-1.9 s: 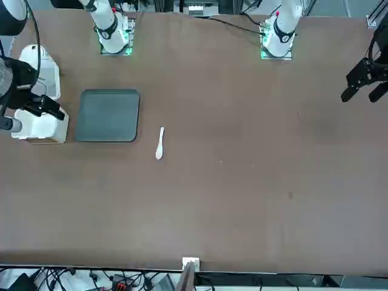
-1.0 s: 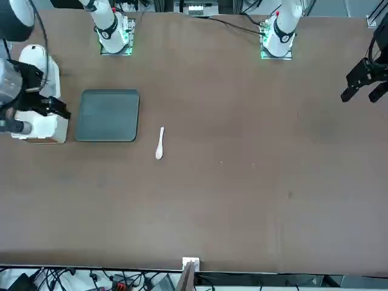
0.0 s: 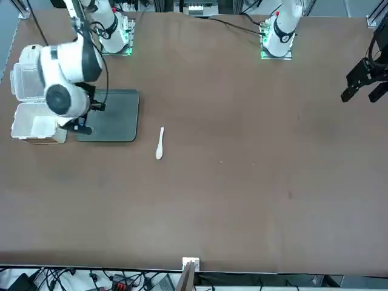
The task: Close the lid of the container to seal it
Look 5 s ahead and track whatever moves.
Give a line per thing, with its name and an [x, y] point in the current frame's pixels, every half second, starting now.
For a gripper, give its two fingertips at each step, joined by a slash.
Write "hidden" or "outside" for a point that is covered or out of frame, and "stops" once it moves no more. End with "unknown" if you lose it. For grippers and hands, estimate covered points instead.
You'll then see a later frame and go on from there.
translucent white hinged container lid: [36, 81] [36, 81] [36, 81] [36, 81] [36, 81] [36, 81] [36, 81] [35, 81] [33, 80] [26, 97] [29, 118]
left gripper: [104, 110]/[105, 105] [98, 105]/[100, 101] [91, 98]/[93, 94] [83, 84]/[85, 81] [76, 76]/[79, 72] [69, 74]/[72, 70] [63, 73]/[65, 69] [58, 73]/[61, 70] [54, 74]/[57, 70] [34, 81]/[37, 77] [11, 92]/[14, 87]

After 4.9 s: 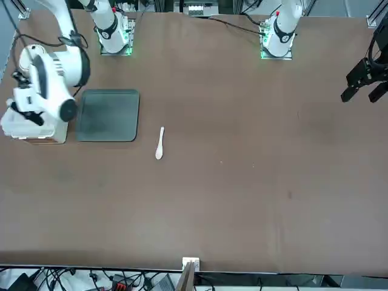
left gripper: [13, 89]/[15, 84] [7, 101]/[10, 97] [16, 102]/[19, 98] [16, 111]/[19, 107] [16, 119]/[19, 116] [19, 127]/[23, 124] [23, 132]/[28, 129] [24, 133]/[29, 129] [23, 128]/[27, 124] [21, 118]/[25, 114] [23, 121]/[27, 118]

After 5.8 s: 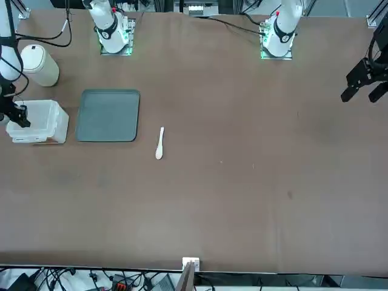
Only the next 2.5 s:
left gripper: [25, 127]/[30, 124] [28, 126]/[33, 123] [24, 117]/[29, 114] [15, 104]/[19, 100] [22, 101]/[25, 96] [39, 102]/[42, 98]

